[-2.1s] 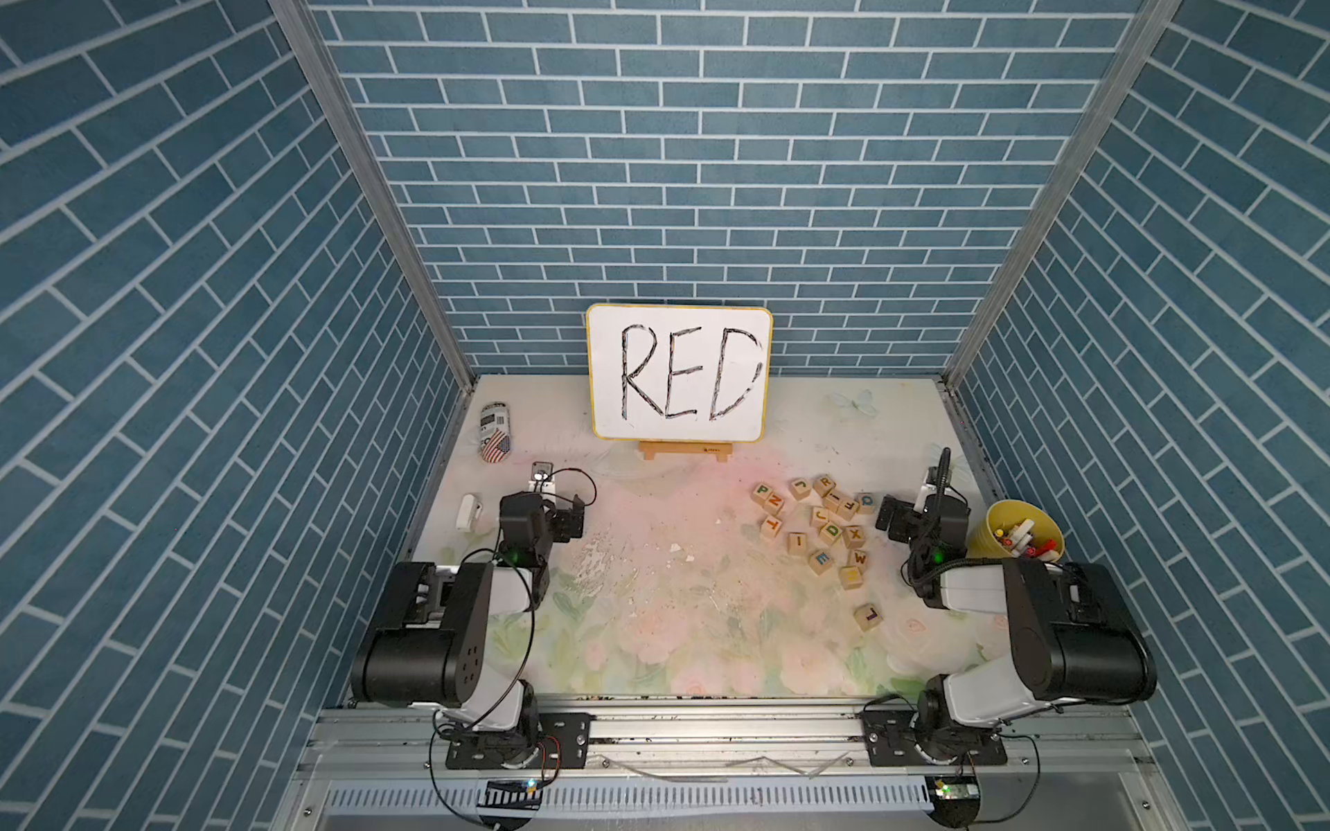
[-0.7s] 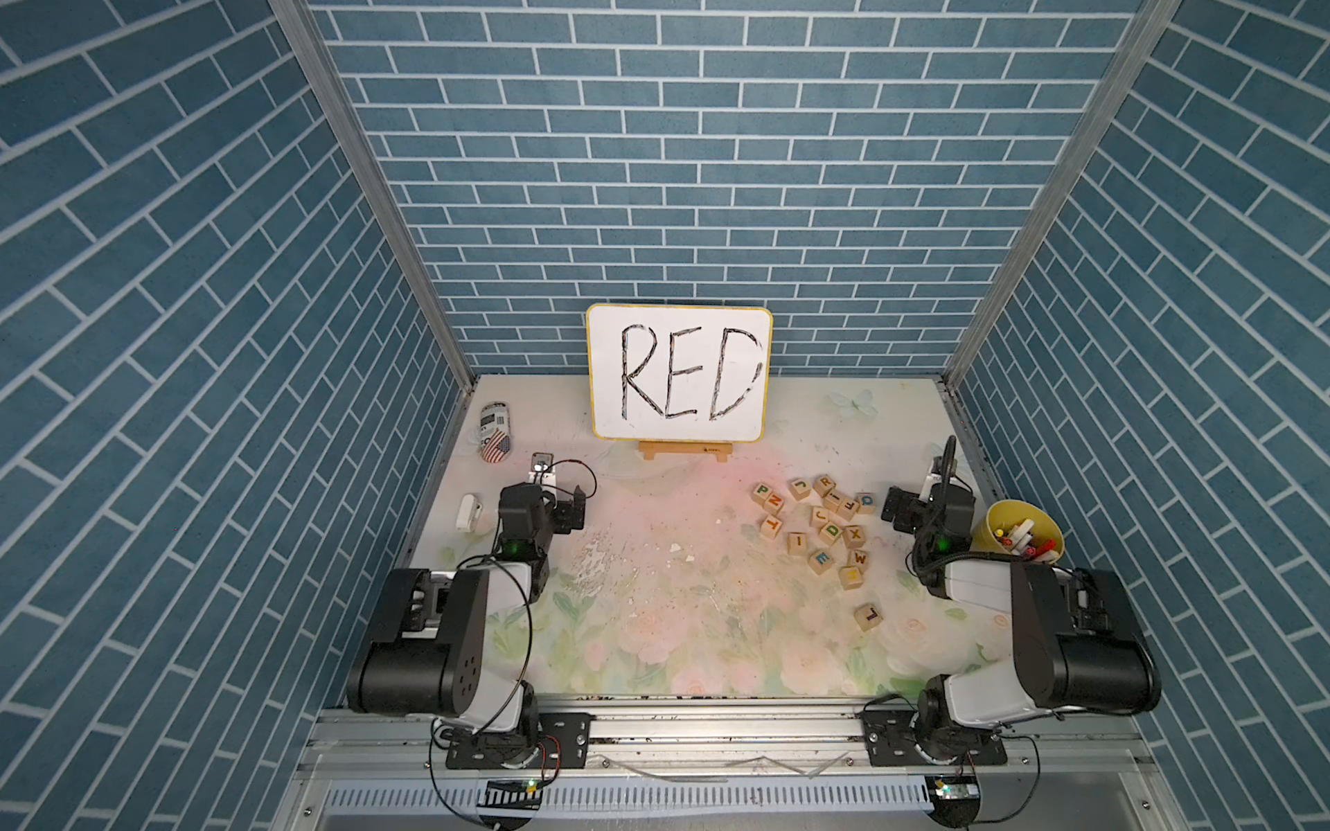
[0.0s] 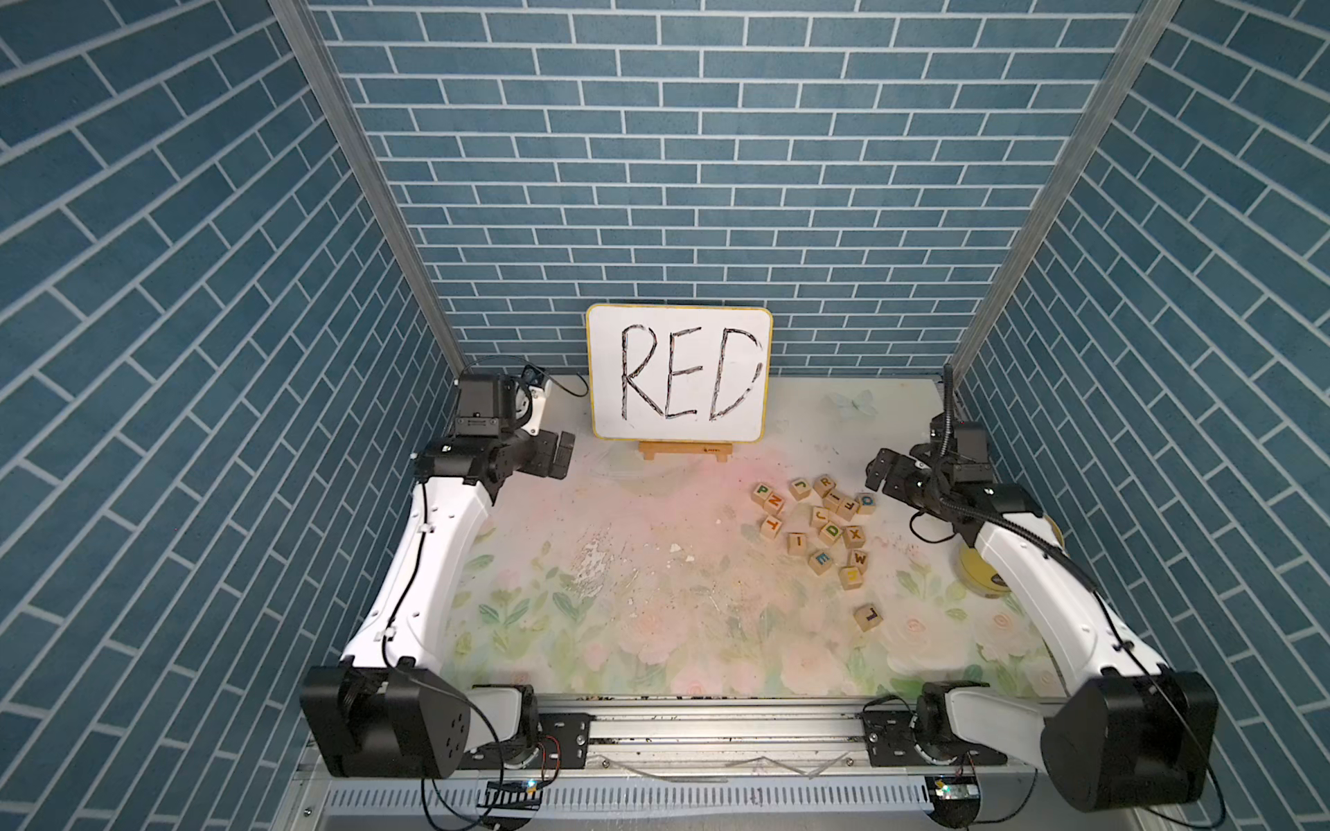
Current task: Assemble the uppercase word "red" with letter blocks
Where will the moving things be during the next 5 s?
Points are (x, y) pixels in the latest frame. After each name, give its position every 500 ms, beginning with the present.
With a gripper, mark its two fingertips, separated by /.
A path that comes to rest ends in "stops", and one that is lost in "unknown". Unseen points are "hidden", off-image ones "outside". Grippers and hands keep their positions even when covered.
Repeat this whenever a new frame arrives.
robot's left gripper: (512, 432)/(568, 447) (502, 457)/(558, 480) (515, 468)/(565, 491) (528, 475)/(577, 500) (528, 493)/(575, 522) (529, 501)/(576, 530) (528, 503)/(575, 532) (526, 506)/(574, 536) (518, 502)/(570, 527) (503, 484)/(560, 504) (481, 478)/(544, 494)
robot's right gripper: (870, 468)/(917, 489) (871, 498)/(907, 514) (863, 502)/(893, 512) (849, 490)/(879, 496) (825, 462)/(851, 464) (813, 479)/(837, 478) (819, 486)/(840, 483) (820, 485)/(833, 483) (824, 484)/(837, 481) (787, 485)/(801, 481) (693, 513)/(706, 507)

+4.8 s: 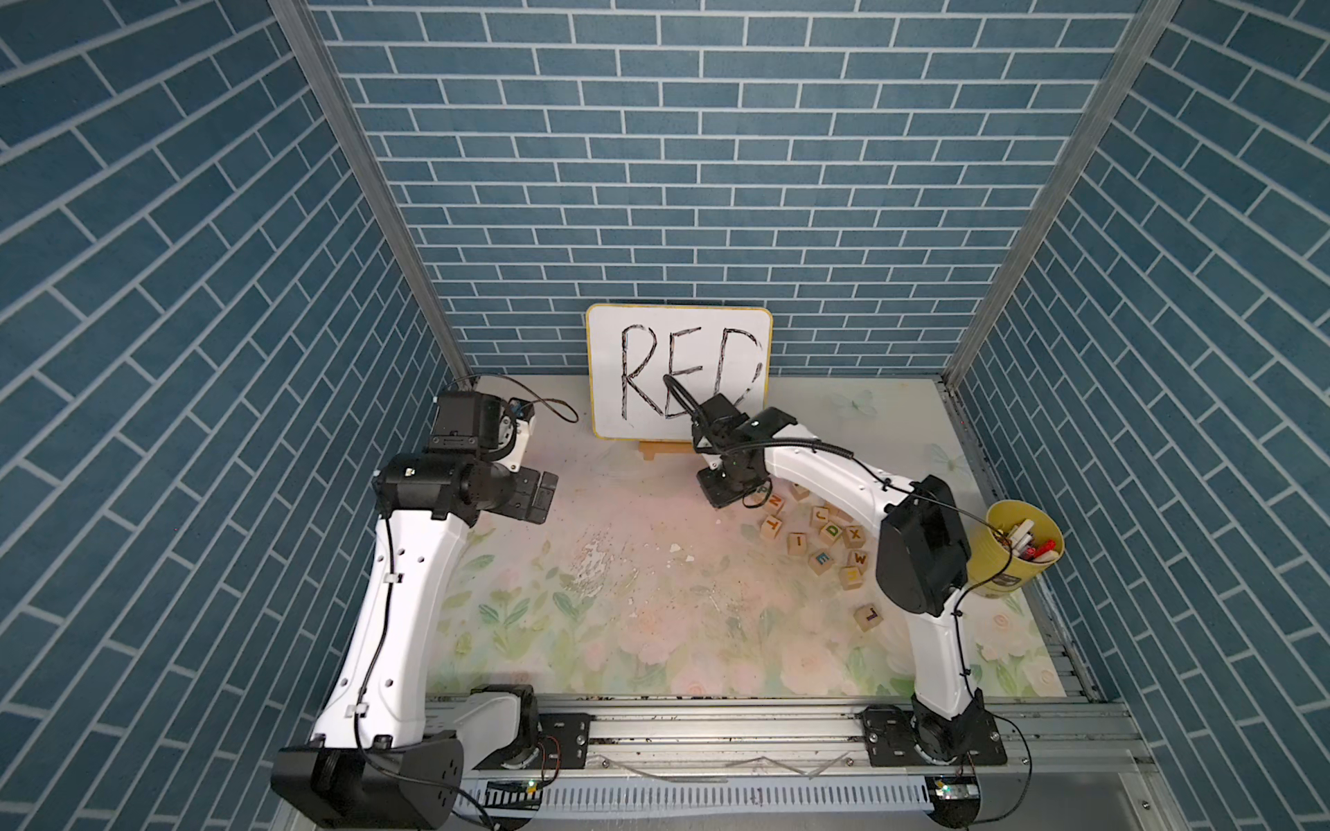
robot's left gripper: (485, 478)/(547, 495) (483, 479)/(546, 494) (503, 482)/(563, 497) (514, 477)/(572, 489) (534, 474)/(590, 483) (620, 498)/(667, 516) (658, 501)/(704, 511) (657, 508)/(700, 515) (660, 512)/(692, 518) (661, 514)/(684, 519) (660, 519)/(675, 523)
robot's right gripper: (714, 498)/(727, 493) (681, 517)/(694, 511) (678, 524)/(691, 518) (673, 522)/(690, 513) (691, 488)/(711, 479) (772, 488)/(792, 484) (801, 510)/(821, 508) stops

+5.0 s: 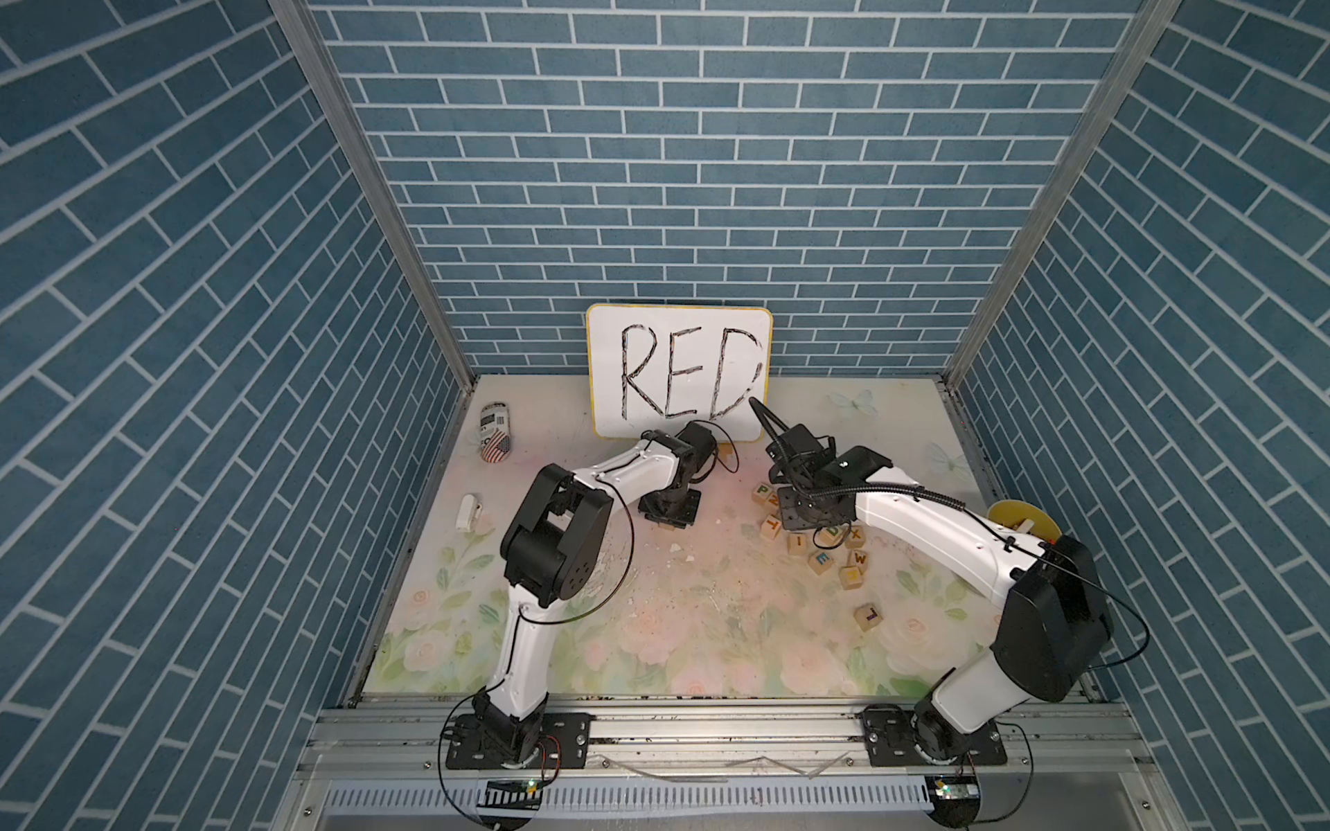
robot's left gripper: (660, 519)/(676, 523) (634, 495)/(650, 500) (607, 510)/(622, 516) (604, 515)/(628, 526) (600, 491)/(638, 509) (604, 447)/(648, 478) (624, 454)/(664, 486) (624, 467)/(664, 498) stops
robot's right gripper: (794, 514)/(812, 512) (793, 513)/(811, 511) (786, 511)/(805, 509) (783, 512)/(803, 510) (784, 502)/(806, 500) (796, 502)/(814, 502) (822, 545)/(844, 548) (811, 557)/(834, 559) (805, 556)/(827, 557) (806, 559)/(829, 561) (811, 565)/(830, 568)

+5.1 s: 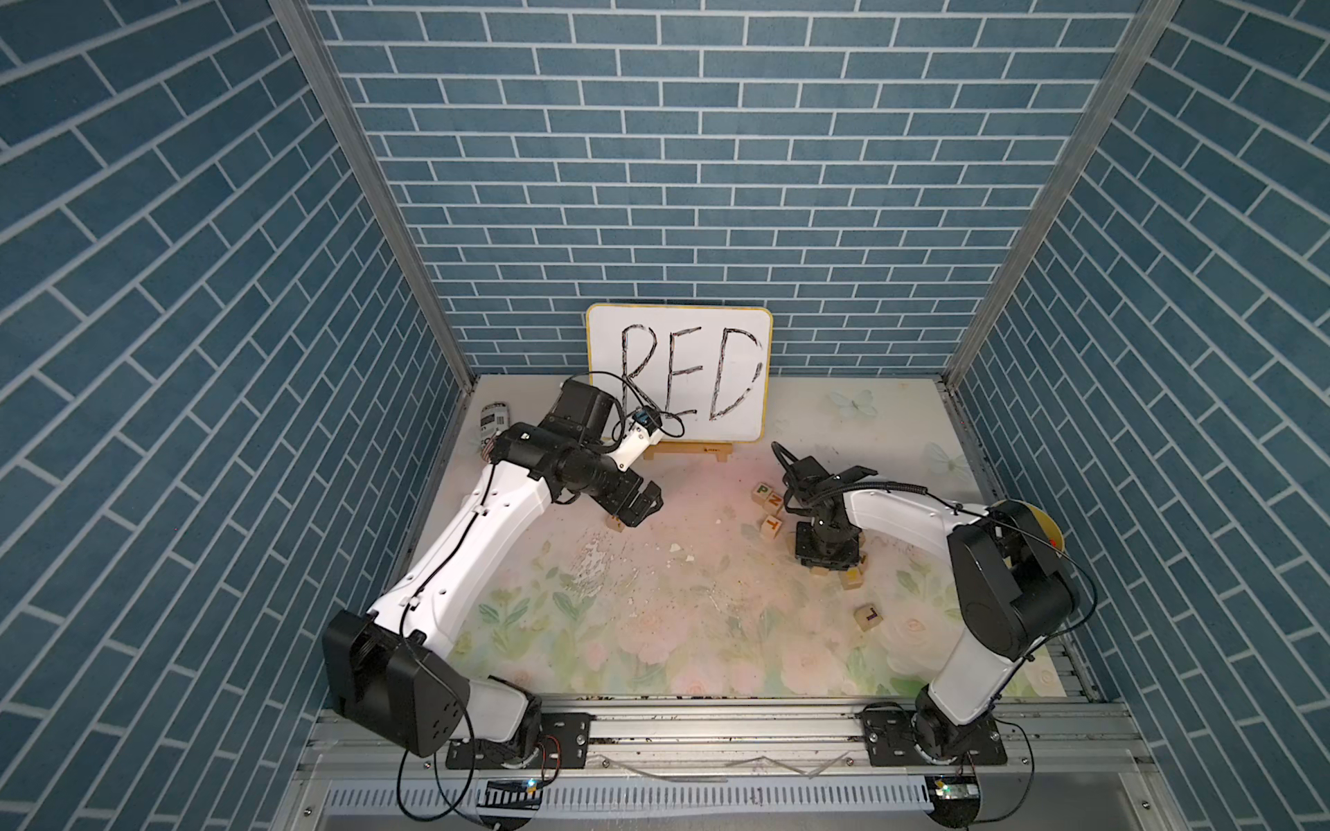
robot's left gripper: (620, 473)/(660, 506) (604, 471)/(647, 504) (578, 470)/(626, 500) (538, 479)/(590, 500) (531, 488)/(583, 508) (529, 498)/(579, 520) (537, 499)/(579, 525) (558, 506)/(593, 537) (571, 498)/(603, 530) stops
robot's right gripper: (811, 565)/(829, 568) (811, 565)/(827, 567) (784, 542)/(800, 543) (708, 511)/(722, 510) (681, 518)/(695, 517) (669, 519)/(688, 517) (673, 516)/(693, 512) (704, 510)/(726, 506) (715, 515)/(736, 511) stops

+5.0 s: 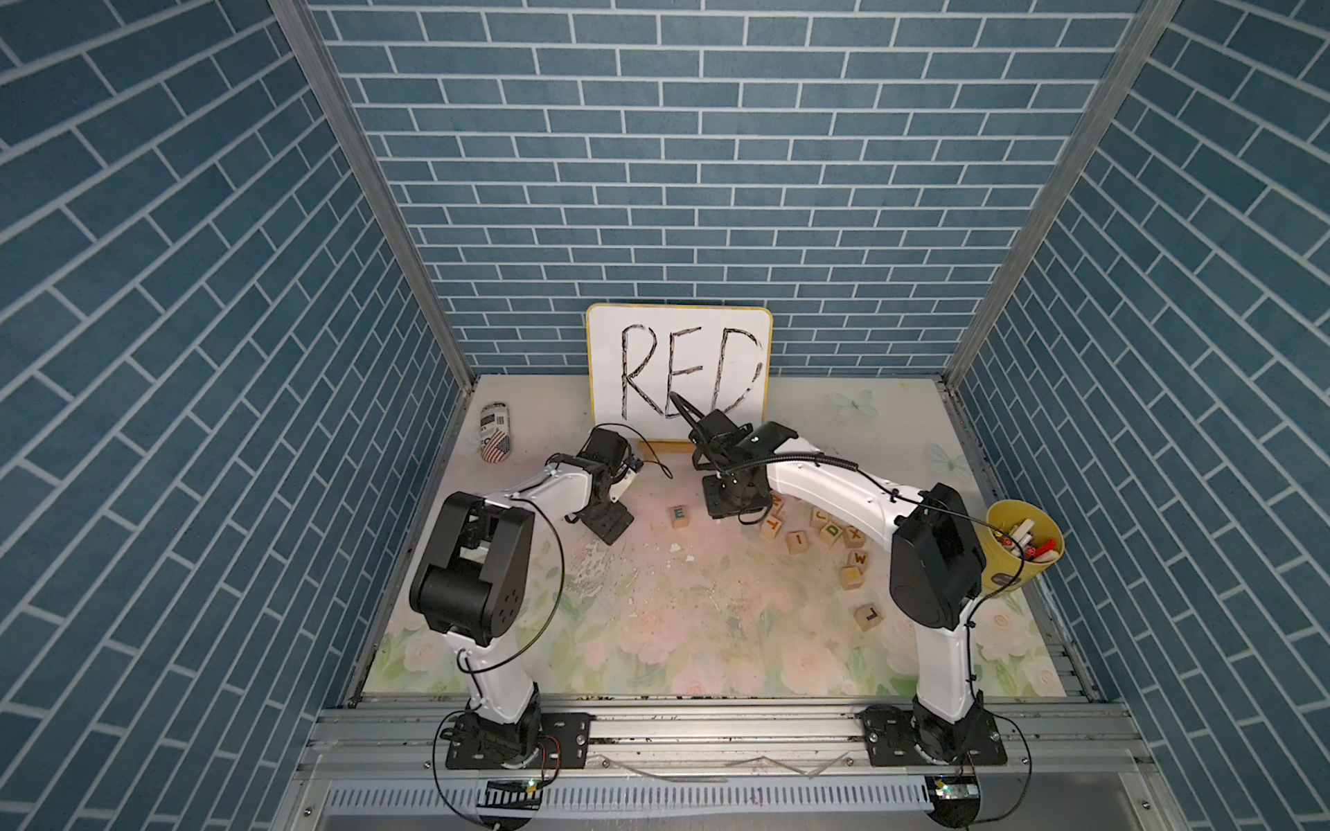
robot's left gripper: (580, 501)/(613, 530) (573, 479)/(610, 511) (576, 465)/(618, 499) (576, 472)/(619, 505) (595, 452)/(640, 481) (635, 462)/(674, 495) (634, 464)/(673, 498) (629, 467)/(668, 503) stops
robot's right gripper: (717, 508)/(738, 505) (708, 510)/(722, 508) (690, 509)/(704, 508) (677, 513)/(692, 512) (760, 494)/(779, 493) (832, 546)/(853, 550) (818, 535)/(842, 539) (820, 527)/(843, 531) (817, 529)/(836, 532) stops

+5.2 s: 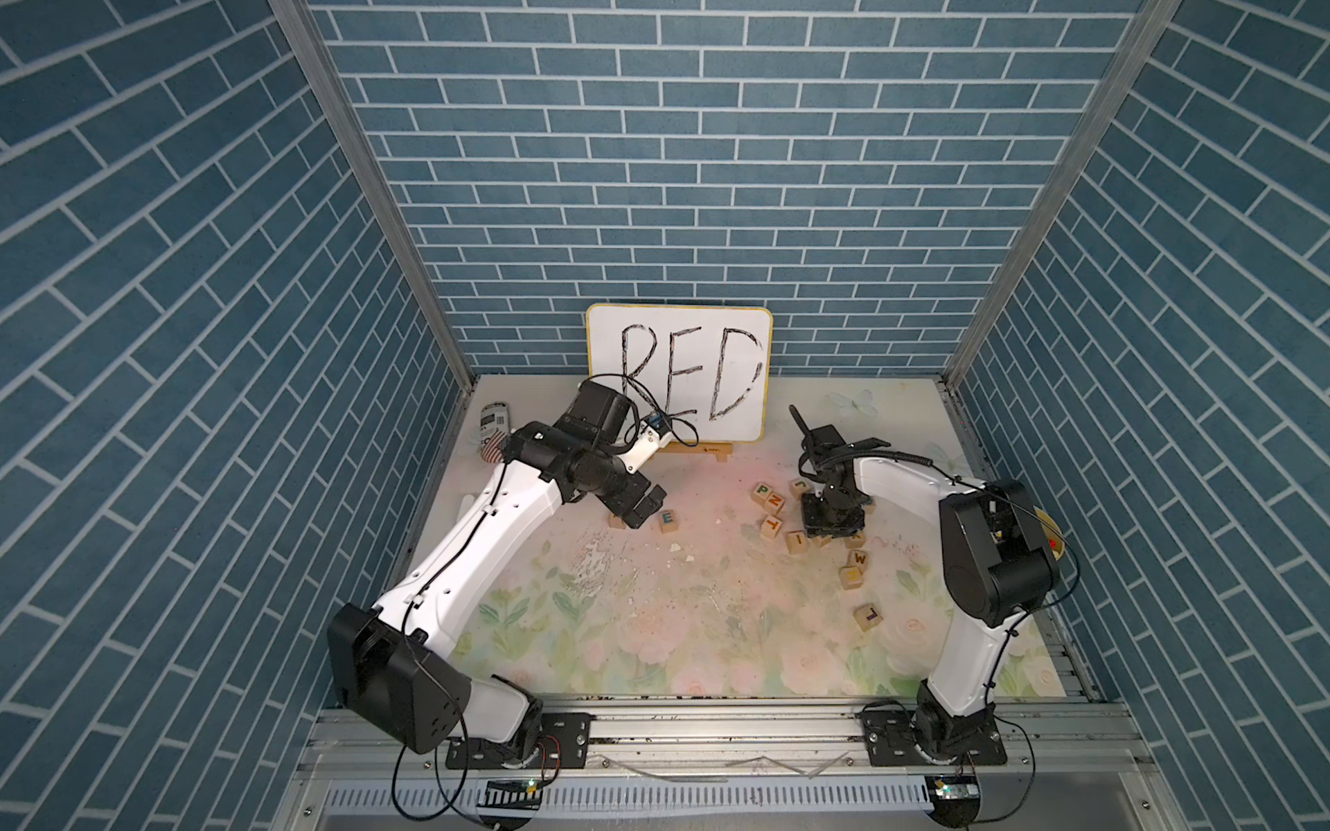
wooden letter block D: (829, 532) hidden hidden hidden hidden (793, 509) (728, 513) (713, 518) stops
robot's left gripper: (619, 468)/(658, 506) (618, 468)/(658, 506) (617, 468)/(656, 506) (615, 470)/(655, 508) (608, 466)/(649, 505) (593, 459)/(636, 495) (586, 466)/(631, 501) (583, 470)/(628, 506) (583, 472)/(628, 508) (580, 447)/(627, 485) (579, 446)/(626, 486)
robot's right gripper: (811, 535)/(831, 535) (811, 540)/(834, 539) (812, 535)/(828, 534) (814, 538)/(829, 537) (817, 531)/(833, 530) (772, 502)/(788, 502) (714, 511)/(728, 509) (705, 522)/(719, 519) (701, 518)/(718, 514) (700, 509)/(717, 505) (673, 515)/(692, 510)

